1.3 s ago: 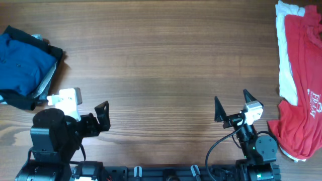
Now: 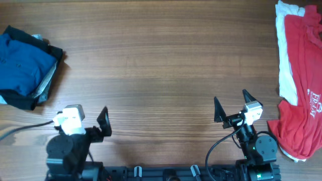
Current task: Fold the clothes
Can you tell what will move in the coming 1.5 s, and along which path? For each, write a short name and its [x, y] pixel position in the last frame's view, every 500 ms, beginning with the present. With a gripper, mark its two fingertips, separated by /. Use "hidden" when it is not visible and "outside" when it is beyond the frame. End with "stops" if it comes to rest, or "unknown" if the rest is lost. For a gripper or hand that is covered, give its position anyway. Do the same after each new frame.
robot's left gripper: [75, 110]/[104, 108] [85, 96]/[112, 96] stops

